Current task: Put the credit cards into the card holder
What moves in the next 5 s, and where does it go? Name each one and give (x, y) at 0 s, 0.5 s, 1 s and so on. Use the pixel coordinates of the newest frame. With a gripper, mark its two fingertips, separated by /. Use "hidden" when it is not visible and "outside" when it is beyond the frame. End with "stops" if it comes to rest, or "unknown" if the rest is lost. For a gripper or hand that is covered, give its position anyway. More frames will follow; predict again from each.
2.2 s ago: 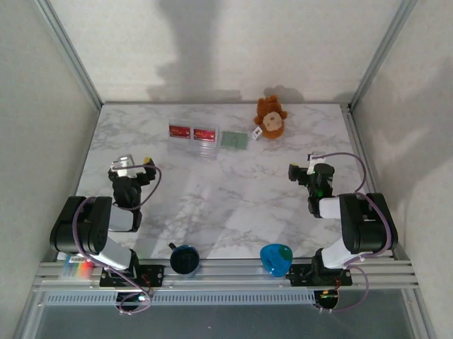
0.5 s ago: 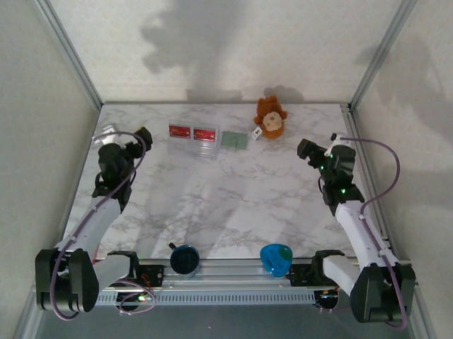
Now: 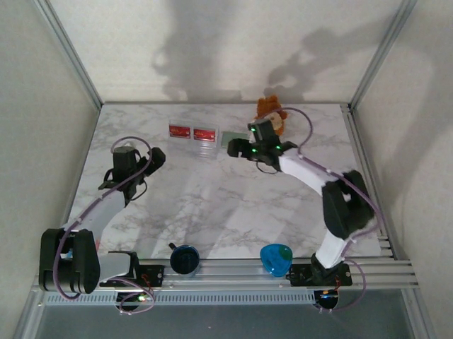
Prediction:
clear acrylic card stand: (193, 140) (193, 140) (193, 140) (196, 154) (198, 168) (202, 177) (209, 171) stops
red credit card: (180, 131) (180, 131) (180, 131) (182, 150) (184, 168) (188, 181) (197, 176) stops
red credit card: (205, 134) (205, 134) (205, 134) (206, 146) (207, 157) (209, 164) (214, 157) stops
green card holder wallet: (234, 140) hidden hidden hidden hidden (234, 140) (234, 140) (234, 140) (234, 141) (238, 141) (253, 168)
robot's left gripper: (141, 168)/(159, 154) (144, 177)/(160, 162) (145, 179)/(161, 164) (147, 183)/(164, 168) (147, 186)/(164, 172) (154, 187)/(170, 173) (157, 186)/(173, 172) stops
robot's right gripper: (231, 149)/(250, 152) (209, 145)/(222, 146) (211, 146)/(221, 147) (213, 147)/(218, 147) (220, 161)/(222, 160) (220, 167)/(223, 164) (225, 157)/(228, 154) (239, 138)/(248, 136) (232, 137)/(241, 139) (236, 143)/(242, 143) (259, 174)/(264, 173)

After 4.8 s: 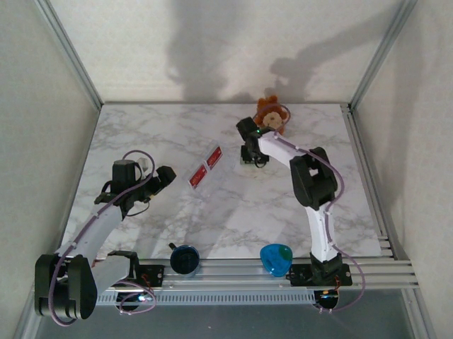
green card holder wallet: (253, 155) (254, 186) (242, 197) (245, 196) (246, 196) (249, 195) (248, 195) (246, 196) stops
robot's left gripper: (158, 188)/(173, 174) (171, 185)/(187, 175) (194, 193)/(211, 188) (213, 198)/(230, 196) (229, 193)/(240, 194) (236, 197)/(238, 197) (235, 206)/(235, 206) (238, 198)/(238, 198) (236, 199)/(236, 199) (232, 202)/(232, 202) (228, 211)/(240, 209)
robot's right gripper: (251, 160)/(257, 160) (256, 190)/(261, 189) (246, 197)/(253, 192) (253, 196)/(263, 200) (274, 190)/(283, 197) (271, 192)/(280, 198) (257, 204)/(265, 208) (246, 200)/(254, 203) (247, 199)/(247, 199) (264, 202)/(264, 202) (257, 191)/(257, 191)

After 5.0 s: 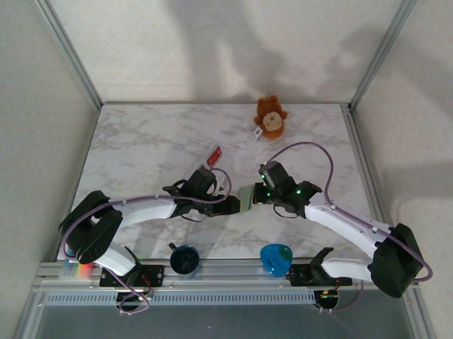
robot's left gripper: (228, 211)/(240, 209) (229, 209)/(239, 209) (221, 209)/(234, 208) (221, 208)/(233, 207) (207, 192)/(222, 191) (184, 181)/(201, 176) (171, 172)/(186, 163) (179, 173)/(189, 164) (182, 175)/(190, 167) (182, 176)/(190, 169) (185, 176)/(190, 171)
robot's right gripper: (257, 192)/(257, 192) (251, 186)/(251, 186) (281, 193)/(281, 193) (283, 194)/(284, 194) (275, 184)/(287, 184) (243, 181)/(254, 182) (204, 177)/(214, 184) (191, 170)/(200, 179) (192, 171)/(196, 176) (192, 171)/(196, 175) (193, 174)/(201, 180)

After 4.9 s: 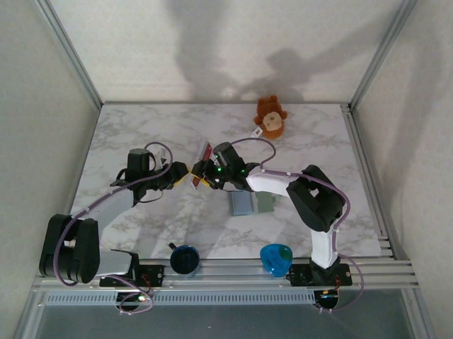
robot's left gripper: (184, 176)/(190, 171) (186, 176)/(190, 172) (177, 179)/(181, 174) (177, 183)/(182, 178) (177, 184)/(182, 179) (175, 182)/(181, 176) (176, 183)/(181, 178) (177, 183)/(181, 178) (176, 181)/(181, 177) (173, 179)/(178, 174) (171, 178)/(175, 174)
robot's right gripper: (193, 173)/(201, 180) (193, 174)/(200, 181) (188, 167)/(195, 173) (188, 169)/(191, 172) (192, 174)/(199, 179) (193, 176)/(203, 181) (186, 180)/(196, 184) (184, 175)/(189, 177) (184, 176)/(188, 177) (180, 174)/(185, 176) (184, 181)/(193, 182)

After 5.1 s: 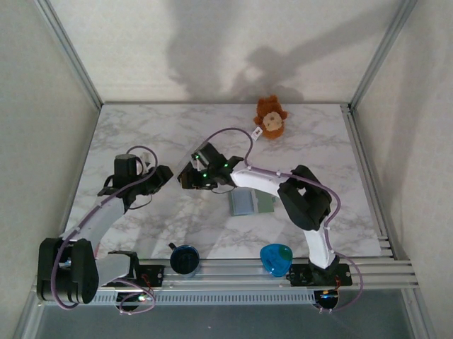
robot's left gripper: (168, 178)/(172, 173) (169, 180)/(173, 176) (170, 186)/(174, 182) (175, 188)/(179, 185) (177, 190)/(181, 186) (178, 190)/(182, 186) (179, 191)/(183, 188) (175, 187)/(181, 182) (176, 184)/(182, 180) (176, 179)/(181, 176) (171, 175)/(178, 172)
robot's right gripper: (184, 185)/(194, 185) (183, 184)/(195, 182) (188, 181)/(203, 179) (191, 177)/(203, 177) (190, 179)/(202, 179) (189, 180)/(202, 181) (191, 181)/(200, 182) (190, 181)/(199, 182) (190, 182)/(198, 183) (190, 181)/(197, 182) (192, 182)/(201, 183)

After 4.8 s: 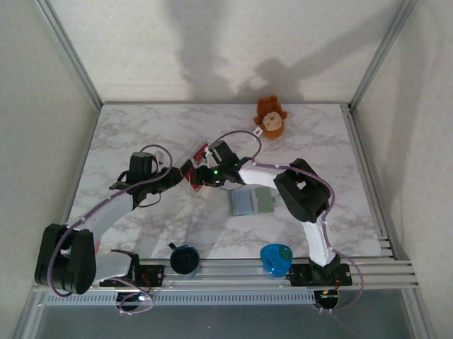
robot's left gripper: (175, 178)/(180, 175) (160, 163)/(175, 154) (172, 167)/(182, 160) (176, 169)/(184, 162) (175, 170)/(183, 164) (176, 171)/(183, 165) (175, 171)/(182, 166) (173, 169)/(181, 163) stops
robot's right gripper: (191, 182)/(199, 183) (190, 179)/(201, 182) (185, 171)/(195, 177) (185, 170)/(193, 176) (184, 170)/(192, 176) (184, 168)/(189, 172) (184, 168)/(188, 172) (183, 168)/(187, 171) (192, 172)/(200, 175) (191, 184)/(200, 182) (196, 181)/(201, 180)

